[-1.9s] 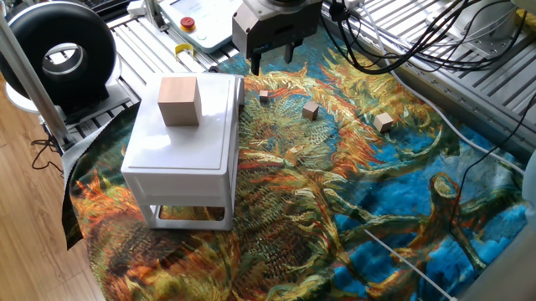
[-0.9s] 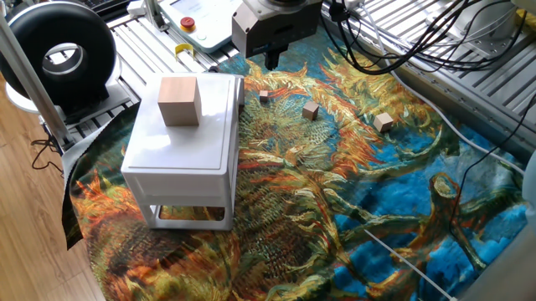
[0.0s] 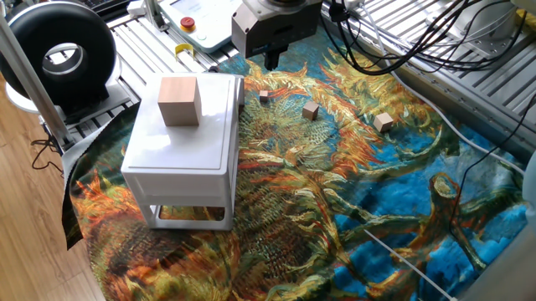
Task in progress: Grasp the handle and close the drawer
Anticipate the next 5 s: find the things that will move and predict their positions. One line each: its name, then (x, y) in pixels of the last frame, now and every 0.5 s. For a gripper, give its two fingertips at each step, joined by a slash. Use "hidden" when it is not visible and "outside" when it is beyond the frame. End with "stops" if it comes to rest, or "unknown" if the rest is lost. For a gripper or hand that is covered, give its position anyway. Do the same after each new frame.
gripper: (271, 66)/(274, 65) (270, 65)/(273, 64) (269, 65)/(272, 64) (268, 64)/(271, 64) (266, 60)/(270, 59) (262, 55)/(265, 55) (263, 58)/(267, 57) stops

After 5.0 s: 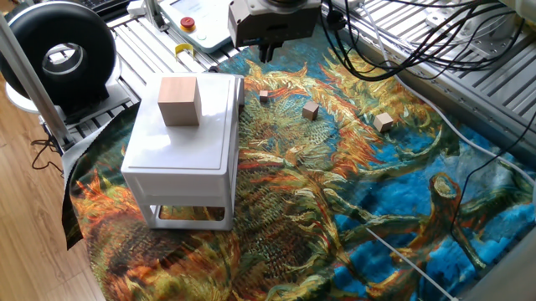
gripper: (265, 58)/(268, 58) (264, 58)/(268, 57) (270, 58)/(273, 57) (275, 57)/(278, 57) (271, 48)/(274, 47) (252, 31)/(255, 30) (231, 29)/(234, 29) (230, 33)/(233, 33) (236, 35)/(239, 35) (241, 33)/(244, 33) (243, 30)/(246, 29)

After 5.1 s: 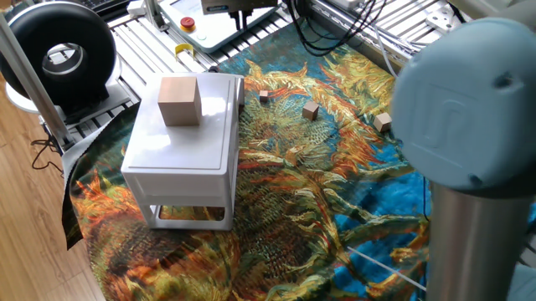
gripper: (242, 29)/(246, 29) (221, 20)/(224, 20) (220, 28)/(223, 28) (221, 32)/(224, 32) (211, 37)/(214, 37) (207, 42)/(211, 42) (197, 40)/(200, 41) (210, 32)/(213, 33) (215, 28)/(218, 29) (218, 24)/(221, 25) (217, 23)/(220, 24)

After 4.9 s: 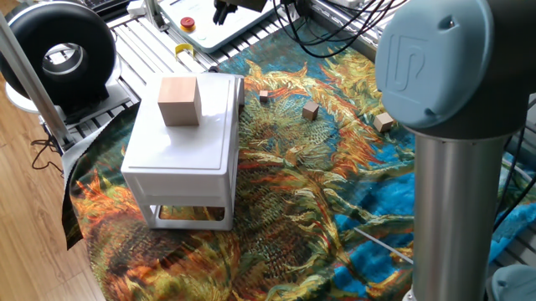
gripper: (217, 23)/(220, 24) (217, 23)/(220, 24) (219, 23)/(222, 24) (224, 23)/(227, 23) (223, 22)/(225, 23) (220, 21)/(222, 22) (207, 19)/(210, 20) (200, 15)/(217, 23) (211, 24)/(228, 30) (212, 26)/(229, 32) (218, 28)/(235, 32)

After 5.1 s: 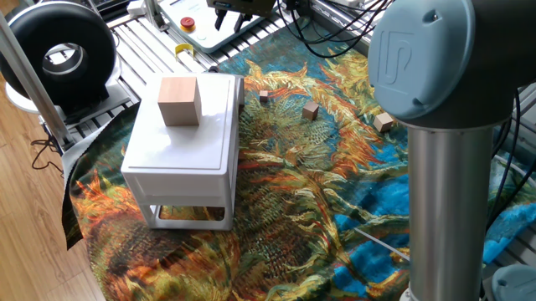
gripper: (218, 29)/(235, 32) (213, 26)/(222, 28) (204, 23)/(221, 29) (207, 25)/(223, 30) (206, 24)/(222, 30) (209, 27)/(226, 31) (210, 27)/(227, 31) (210, 29)/(226, 34) (204, 42)/(220, 46) (192, 51)/(207, 55) (199, 51)/(214, 57)

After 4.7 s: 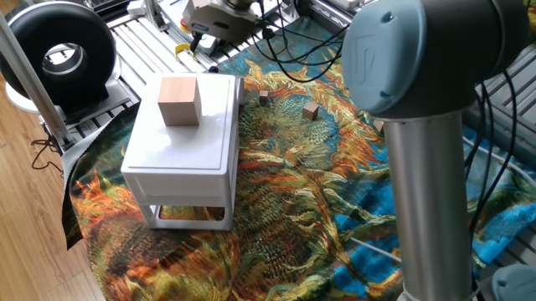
gripper: (193, 51)/(209, 56) (199, 51)/(214, 57) (202, 51)/(217, 56) (214, 54)/(229, 57) (212, 55)/(227, 57) (215, 56)/(230, 57) (212, 57)/(220, 59) (201, 55)/(216, 61) (201, 54)/(217, 61) (193, 49)/(209, 58) (191, 48)/(206, 59)

